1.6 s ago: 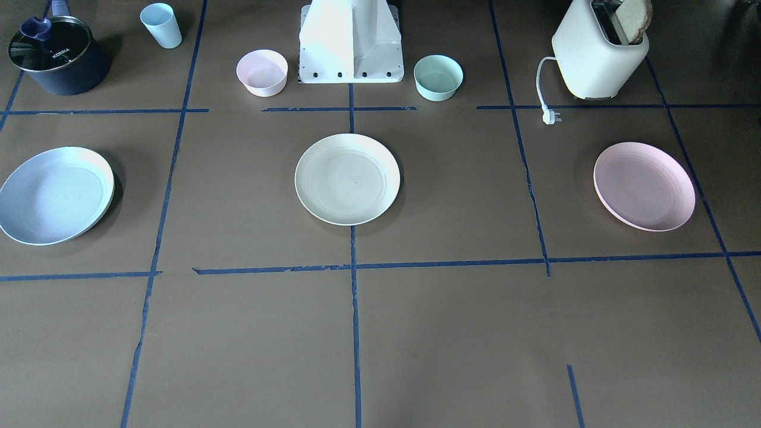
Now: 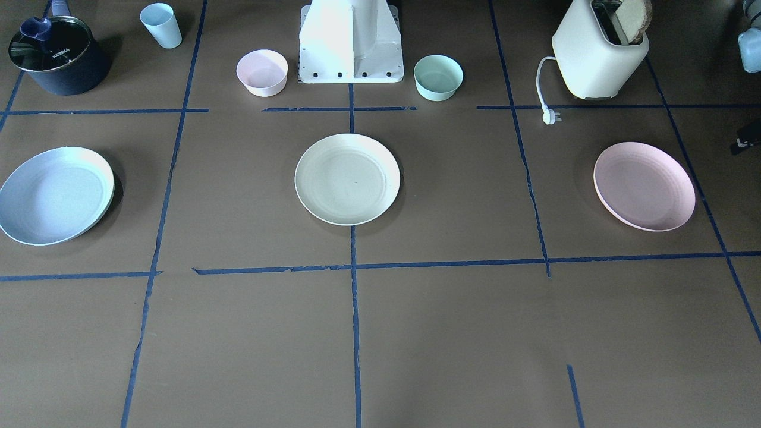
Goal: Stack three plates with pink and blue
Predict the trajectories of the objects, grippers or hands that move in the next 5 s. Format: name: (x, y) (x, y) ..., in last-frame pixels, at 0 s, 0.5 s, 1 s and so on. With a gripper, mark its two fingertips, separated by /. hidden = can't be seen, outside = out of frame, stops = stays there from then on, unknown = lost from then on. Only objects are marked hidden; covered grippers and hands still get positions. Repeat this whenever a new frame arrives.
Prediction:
pink plate: (644, 187) (644, 187) (644, 187) (642, 188) (586, 186) (494, 182) (403, 177) (354, 175) (349, 176) stops
robot's left gripper: outside/(739, 149) (726, 178)/(690, 178) (709, 186)/(677, 186) (690, 189)/(682, 188) (667, 192)/(665, 192) (562, 191)/(560, 191) (433, 181)/(431, 181) (402, 175)/(400, 175) (407, 175)/(388, 171) (421, 172)/(384, 163) (424, 174)/(387, 165)
robot's right gripper: outside outside outside outside outside outside outside outside outside outside (4, 198)/outside

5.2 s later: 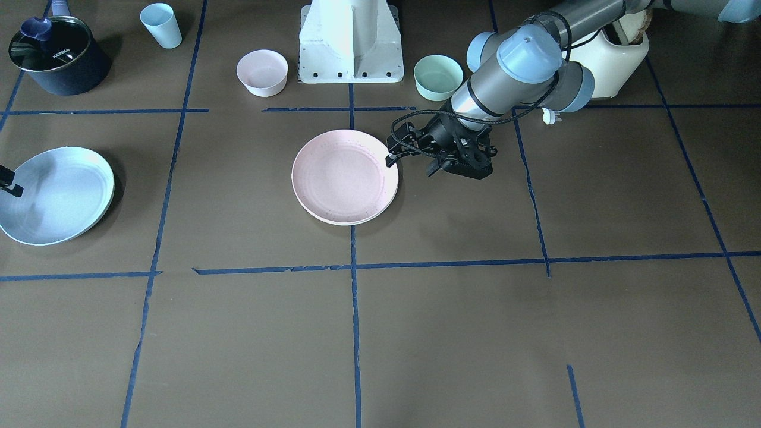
light blue plate: (55, 195) (77, 194) (101, 192) (207, 186) (314, 179) (341, 176) stops
robot's left gripper: (424, 174)/(387, 165) (426, 174)/(389, 166) (425, 173)/(388, 163) (426, 171)/(388, 160) (428, 171)/(391, 160) (429, 170)/(391, 159) (442, 175)/(405, 165) (537, 205)/(499, 199) (699, 211)/(651, 200) outside outside
robot's right gripper: (15, 199)/outside (21, 203)/(0, 207) (39, 203)/(37, 204) (195, 191)/(193, 192) (287, 181)/(285, 181) (300, 173)/(293, 175) (277, 161)/(258, 165) (143, 187)/(101, 192) outside outside outside

